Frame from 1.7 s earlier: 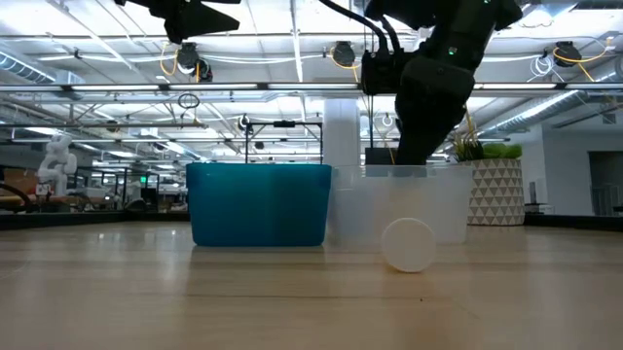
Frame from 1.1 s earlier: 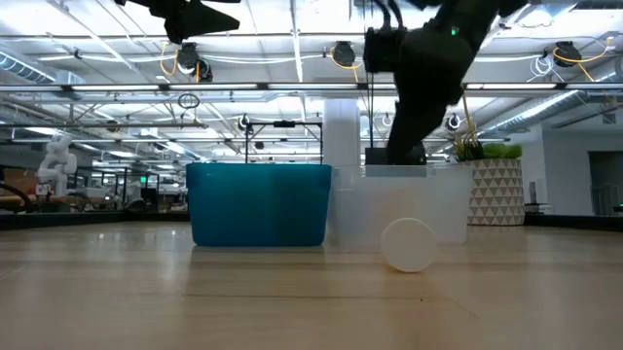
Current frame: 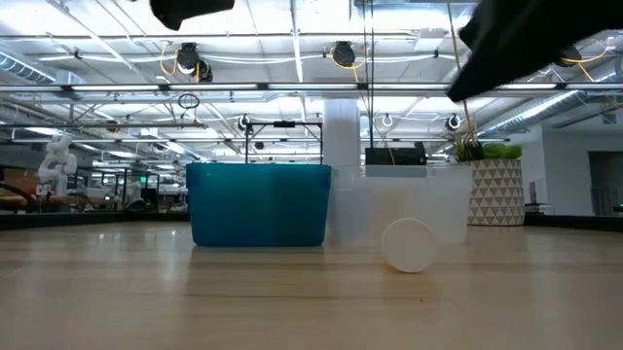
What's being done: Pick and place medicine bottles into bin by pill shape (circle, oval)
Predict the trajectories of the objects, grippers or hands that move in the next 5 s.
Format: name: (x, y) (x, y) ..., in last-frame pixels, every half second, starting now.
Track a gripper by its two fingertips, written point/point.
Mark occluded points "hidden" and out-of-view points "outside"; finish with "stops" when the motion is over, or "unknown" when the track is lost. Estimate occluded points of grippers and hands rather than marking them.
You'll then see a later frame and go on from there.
orange pill bottle with white cap: (408, 244) (408, 244) (408, 244) (420, 244) (435, 243) (450, 243) (449, 243) (456, 242) (467, 242) stops
robot's left gripper: outside (235, 44)/(192, 8) (339, 152)/(334, 160) (353, 221)/(353, 227) (349, 259)/(349, 265) (440, 215)/(443, 218) (336, 190)/(333, 192) (444, 242)/(447, 246) (423, 209)/(425, 210) (247, 70)/(238, 67) (145, 83)/(135, 79)
robot's right gripper: (488, 64)/(450, 93) (556, 159)/(506, 173) outside/(559, 142) outside outside outside/(599, 124) (584, 173)/(555, 190) (554, 181)/(527, 187) (552, 210)/(536, 207) (504, 235)/(505, 238) (465, 244)/(481, 242)

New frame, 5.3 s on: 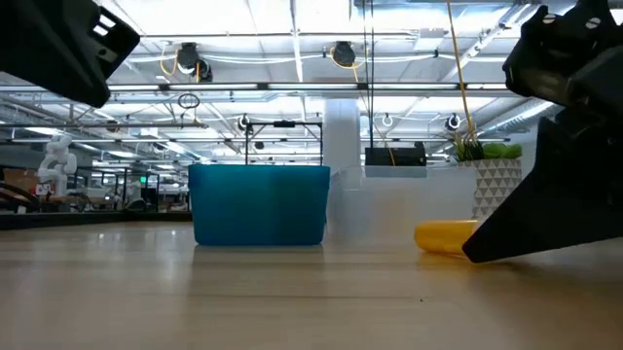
orange pill bottle with white cap: (469, 239) (462, 207) (455, 175) (441, 142) (399, 102) (358, 62) (345, 51) (336, 37) (331, 22) (325, 6) (339, 16)
robot's left gripper: (105, 100)/(92, 96) (96, 72)/(80, 66) (161, 27)/(150, 18) (267, 56)/(243, 27) (341, 59)/(336, 34) (347, 74)/(341, 65) (344, 74)/(341, 70) (323, 21)/(322, 9) (326, 10)/outside outside (298, 5)/outside
robot's right gripper: (479, 254)/(490, 249) (486, 253)/(492, 249) (496, 251)/(494, 243) (488, 144)/(475, 142) (448, 72)/(433, 77) (398, 71)/(388, 76) (391, 72)/(382, 77) (358, 25)/(362, 29) outside outside outside

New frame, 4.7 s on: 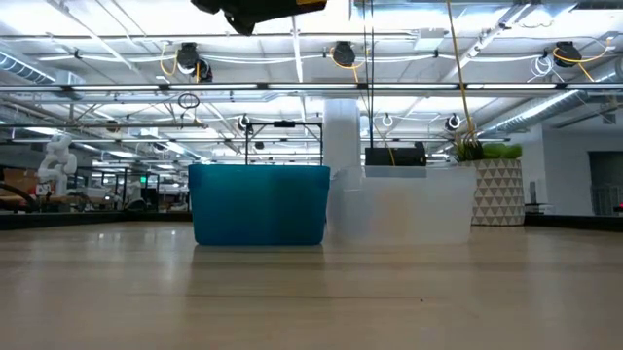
orange pill bottle with white cap: (323, 0) (350, 27) (367, 58) (360, 64) (348, 46) (341, 35) (335, 27) hidden hidden hidden hidden
robot's left gripper: outside (281, 6)/outside (246, 41)/outside (287, 41)/(297, 21) (319, 67)/(336, 68) (329, 52)/(340, 51) (327, 49)/(334, 48) (332, 17)/(340, 11) (336, 5)/outside outside (318, 13)/outside
robot's right gripper: outside outside (383, 55)/(381, 69) (367, 43)/(367, 59) (363, 36)/(362, 51) (348, 20)/(347, 36) (343, 19)/(342, 37) outside/(339, 10) outside outside outside

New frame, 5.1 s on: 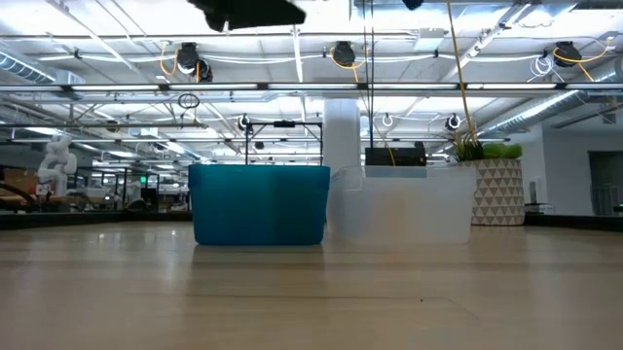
orange pill bottle with white cap: hidden (355, 18) (378, 66) (379, 129) (378, 157) (378, 176) (378, 194) (375, 204) stops
robot's left gripper: (308, 15)/outside (258, 48)/(248, 27) (251, 48)/(239, 27) (252, 44)/(241, 23) (253, 43)/(241, 20) (253, 42)/(242, 19) (259, 32)/(248, 7) (260, 30)/(248, 6) (260, 30)/(249, 6) (260, 30)/(252, 8) (259, 20)/outside
robot's right gripper: outside outside/(368, 7) (381, 42)/(382, 56) (386, 113)/(389, 121) (386, 167)/(389, 170) (376, 167)/(375, 169) (386, 181)/(381, 180) (383, 179)/(376, 178) (372, 173)/(366, 172) (373, 82)/(366, 89) outside/(411, 2)

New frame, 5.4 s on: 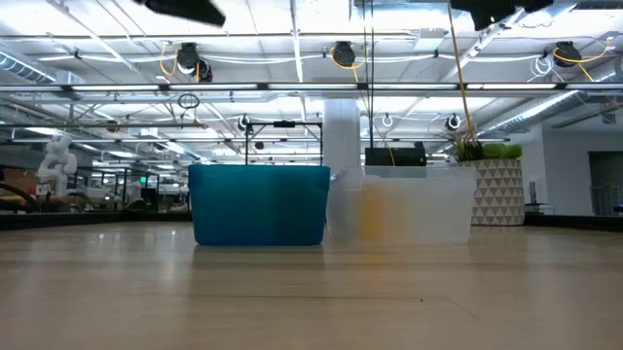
robot's left gripper: (227, 16)/(228, 13) (221, 35)/(221, 35) (181, 55)/(181, 55) (158, 74)/(158, 74) (152, 71)/(152, 71) (148, 71)/(148, 70) (147, 81)/(146, 80) (147, 78)/(146, 78) (147, 78)/(147, 78) (147, 79)/(147, 79) (143, 88)/(142, 87)
robot's right gripper: outside (489, 45)/(489, 45) (511, 69)/(511, 69) (508, 80)/(508, 80) (506, 85)/(506, 85) (504, 79)/(504, 79) (509, 76)/(509, 76) (524, 59)/(524, 59) (513, 77)/(513, 77) (504, 85)/(504, 85) (502, 86)/(502, 86)

